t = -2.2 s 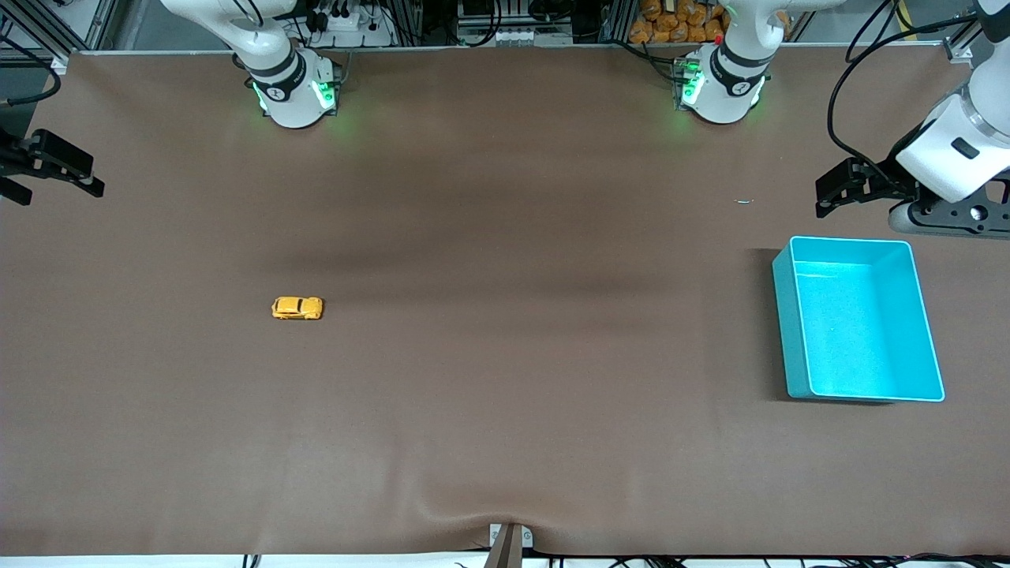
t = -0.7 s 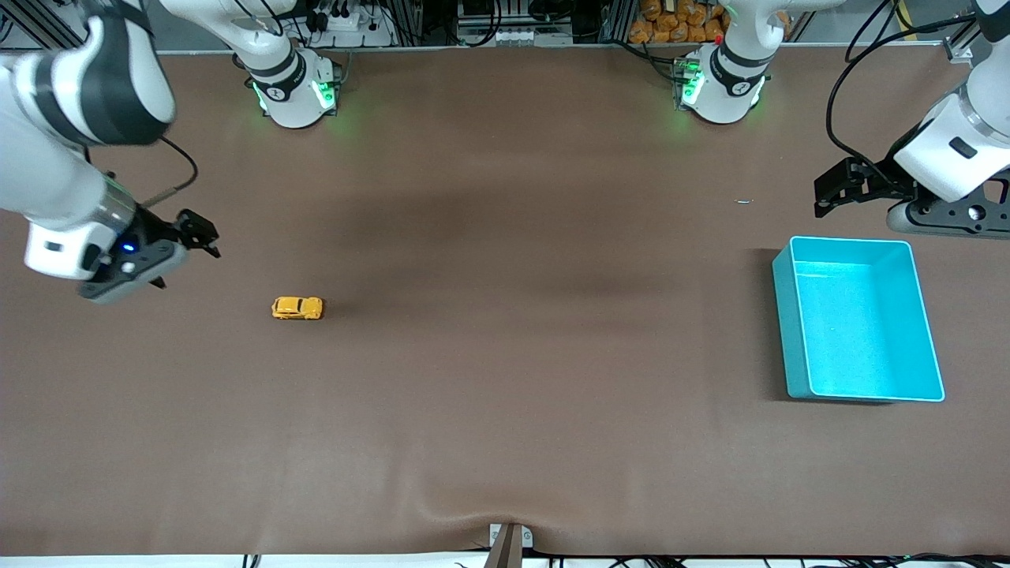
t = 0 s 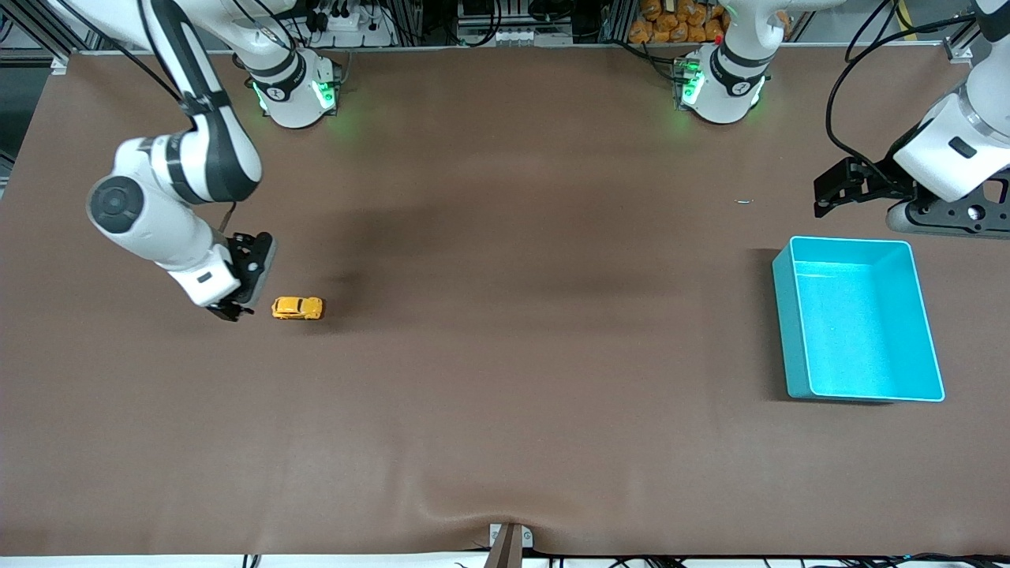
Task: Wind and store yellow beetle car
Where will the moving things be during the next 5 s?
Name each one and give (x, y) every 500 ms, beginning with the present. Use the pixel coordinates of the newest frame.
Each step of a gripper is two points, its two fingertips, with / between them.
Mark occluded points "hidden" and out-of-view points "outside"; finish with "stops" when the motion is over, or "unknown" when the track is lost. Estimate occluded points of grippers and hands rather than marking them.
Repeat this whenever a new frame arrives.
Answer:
yellow beetle toy car: (297, 308) (297, 308) (297, 308) (297, 308) (297, 308) (289, 308) (274, 309) (258, 309) (240, 309) (227, 309) (216, 309)
robot's right gripper: (249, 310)/(264, 268) (272, 316)/(278, 280) (285, 322)/(289, 289) (295, 318)/(298, 294) (297, 315)/(299, 298) (294, 316)/(296, 298) (277, 317)/(279, 300) (254, 318)/(257, 300) (239, 318)/(242, 300) (223, 318)/(227, 300) (213, 317)/(217, 300)

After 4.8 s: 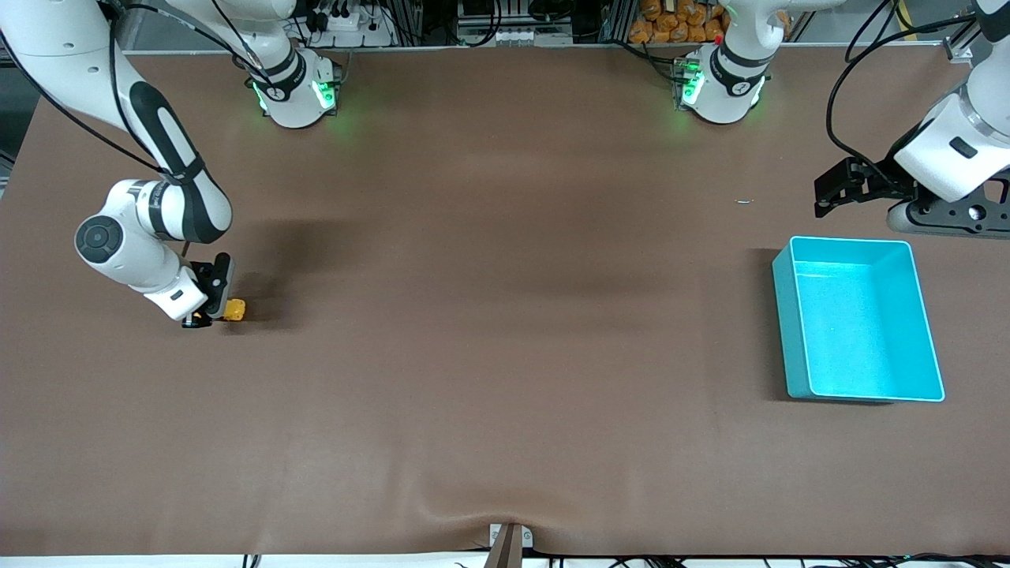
yellow beetle toy car: (221, 309) (215, 309) (263, 311) (311, 312) (477, 304) (660, 295) (743, 290) stops
robot's left gripper: (819, 212)/(887, 217) (818, 213)/(884, 218) (815, 213)/(881, 218) (814, 211)/(880, 216) (815, 209)/(879, 212) (793, 218)/(848, 208) (784, 240)/(823, 211) (769, 267)/(786, 228) (756, 291)/(761, 252) (749, 297)/(752, 260) (740, 300)/(742, 276)
robot's right gripper: (218, 318)/(221, 300) (207, 317)/(211, 300) (204, 322)/(208, 295) (170, 341)/(173, 297) (158, 350)/(166, 303) (130, 347)/(148, 298) (48, 337)/(93, 287) (61, 287)/(123, 256) (37, 235)/(107, 217) (53, 211)/(119, 201) (49, 205)/(116, 198)

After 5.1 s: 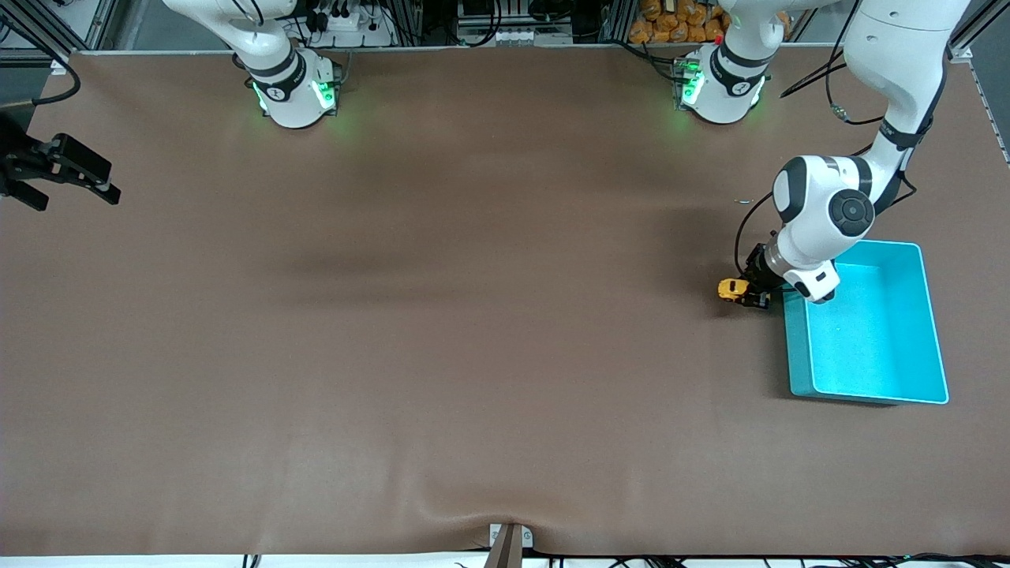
yellow beetle toy car: (743, 292) (758, 298) (812, 299) (867, 296) (879, 304) (864, 316) (853, 323) stops
robot's left gripper: (741, 300)/(741, 282) (748, 306)/(752, 287) (804, 308)/(815, 290) (862, 294)/(881, 283) (869, 299)/(891, 296) (853, 314)/(874, 315) (839, 318)/(872, 320) (858, 314)/(913, 322) (851, 262)/(915, 265) (861, 209)/(929, 211) (842, 201)/(910, 206)

